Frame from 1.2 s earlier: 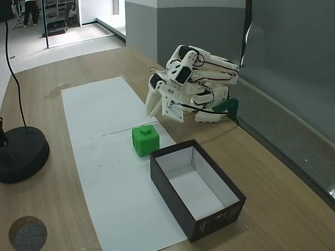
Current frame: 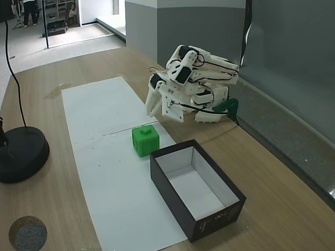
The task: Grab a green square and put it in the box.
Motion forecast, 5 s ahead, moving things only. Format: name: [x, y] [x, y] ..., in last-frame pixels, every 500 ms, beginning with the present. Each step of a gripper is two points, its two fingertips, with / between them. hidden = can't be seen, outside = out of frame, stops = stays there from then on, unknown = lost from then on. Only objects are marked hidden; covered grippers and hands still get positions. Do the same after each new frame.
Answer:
green cube: [146, 140] [146, 140] [146, 140] [146, 140] [146, 140] [146, 140] [146, 140] [145, 141] [145, 140] [138, 137] [126, 133]
black box with white interior: [196, 189] [196, 189] [196, 189] [196, 189] [196, 189] [196, 189] [196, 189] [196, 189] [197, 188] [199, 186] [202, 184]
gripper: [150, 117]/[150, 117] [150, 117]/[150, 117] [150, 117]/[150, 117] [150, 117]/[150, 117] [138, 113]/[136, 112] [148, 94]/[131, 84] [159, 112]/[138, 125] [160, 126]/[139, 143] [157, 139]/[137, 156] [152, 137]/[140, 147] [138, 112]/[123, 120]

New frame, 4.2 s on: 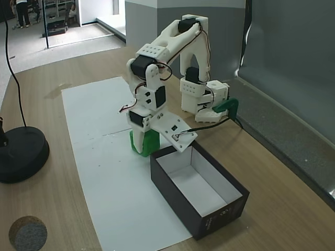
green cube: [145, 140] [133, 136] [121, 131] [122, 118] [175, 113] [215, 127] [222, 145] [211, 177] [208, 184] stops
black box with white interior: [198, 188] [200, 186] [203, 183] [204, 182] stops
gripper: [155, 141]/[143, 152] [147, 124]/[134, 133] [137, 113]/[122, 118] [128, 134]/[114, 142] [192, 113]/[191, 121] [222, 131]/[229, 142] [225, 148]/[234, 160] [217, 148]/[228, 170] [140, 74]/[139, 73] [136, 48]/[136, 47] [134, 55]/[133, 53]

